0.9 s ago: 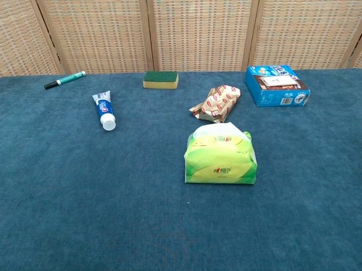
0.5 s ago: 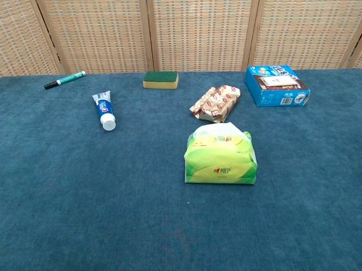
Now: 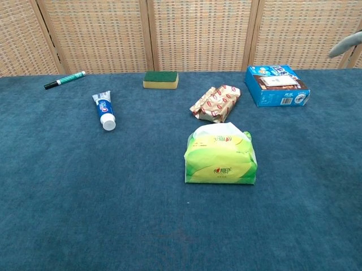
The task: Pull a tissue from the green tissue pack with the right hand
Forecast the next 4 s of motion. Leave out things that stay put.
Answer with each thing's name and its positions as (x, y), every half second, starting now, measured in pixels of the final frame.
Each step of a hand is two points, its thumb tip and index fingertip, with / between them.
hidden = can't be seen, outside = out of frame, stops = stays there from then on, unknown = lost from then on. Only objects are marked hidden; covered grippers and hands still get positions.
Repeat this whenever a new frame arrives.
white tissue: (219, 132) (219, 132) (219, 132) (220, 131) (228, 100) (257, 55) (281, 76) (279, 125) (282, 147)
five-fingered robot hand: (361, 104)/(329, 56) (271, 120)/(252, 98) (247, 130)/(237, 115) (230, 130)/(227, 121) (235, 73)/(234, 68) (267, 2)/(267, 0) (296, 44)/(294, 35) (307, 114)/(285, 77) (348, 112)/(316, 40)

